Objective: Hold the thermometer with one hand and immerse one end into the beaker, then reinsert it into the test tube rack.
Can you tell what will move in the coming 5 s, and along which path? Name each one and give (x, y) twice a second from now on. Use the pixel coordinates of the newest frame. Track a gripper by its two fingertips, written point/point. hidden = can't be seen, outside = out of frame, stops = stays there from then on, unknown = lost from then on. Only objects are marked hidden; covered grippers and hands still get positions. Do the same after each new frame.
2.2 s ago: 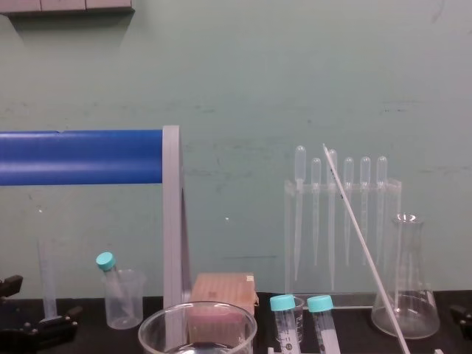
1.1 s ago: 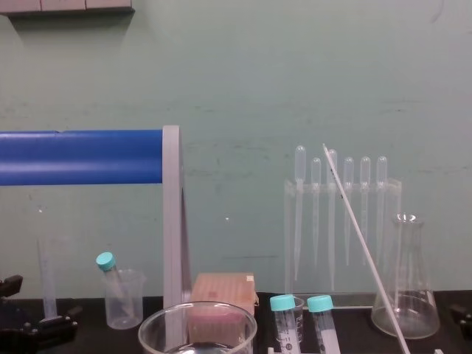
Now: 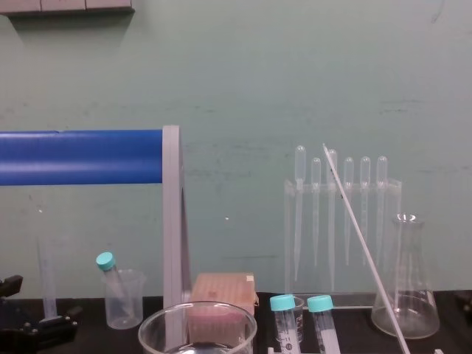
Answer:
right gripper: (459, 299)/(471, 284) (445, 194)/(471, 181) (375, 139)/(432, 127) (325, 160)/(378, 153) (311, 190)/(363, 184) (309, 203)/(360, 197) (307, 211)/(357, 206) (307, 212)/(356, 207) (311, 211)/(352, 207) (322, 209)/(342, 207) (331, 209)/(336, 209)

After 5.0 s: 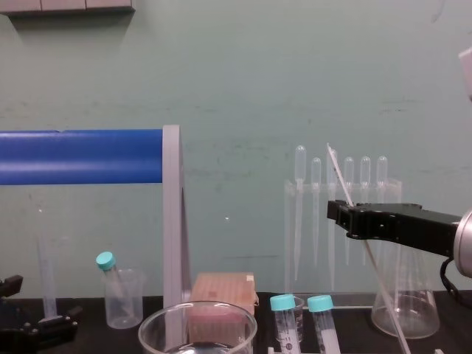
glass thermometer with red tip: (378, 276) (381, 262) (387, 212) (374, 142) (324, 105) (266, 116) (223, 142) (198, 173) (183, 205) (179, 225) (178, 230)
right gripper: (331, 209)/(336, 209) (336, 188)/(342, 188) (346, 127)/(352, 127) (343, 46)/(349, 47) (294, 6)/(299, 6) (235, 4)/(240, 5) (192, 27)/(197, 28) (161, 74)/(166, 74) (142, 113)/(148, 113) (135, 141)/(140, 141) (133, 148)/(139, 147)

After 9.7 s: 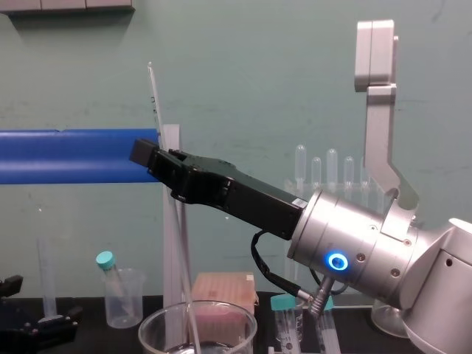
glass thermometer with red tip: (178, 232) (178, 232) (178, 232) (178, 232) (179, 223) (185, 176) (218, 104) (322, 98) (397, 142) (422, 178) (413, 207)
right gripper: (133, 150)/(139, 149) (133, 150)/(139, 149) (133, 150)/(139, 149) (133, 150)/(139, 149) (134, 140)/(140, 140) (146, 89)/(152, 89) (190, 15)/(196, 15) (298, 6)/(303, 6) (370, 38)/(375, 38) (391, 78)/(396, 78) (378, 118)/(384, 118)

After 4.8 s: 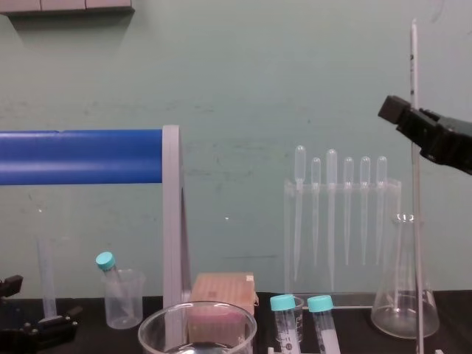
glass thermometer with red tip: (417, 198) (407, 222) (402, 238) (400, 250) (397, 251) (395, 250) (392, 249) (385, 261) (377, 272) (375, 277) (375, 277)
right gripper: (383, 105)/(388, 105) (372, 138)/(377, 138) (366, 160)/(371, 160) (364, 175)/(369, 175) (361, 178)/(371, 177) (357, 177)/(374, 175) (353, 176)/(378, 173) (361, 172)/(396, 169) (369, 169)/(414, 166) (392, 193)/(435, 187) (424, 235)/(458, 226)

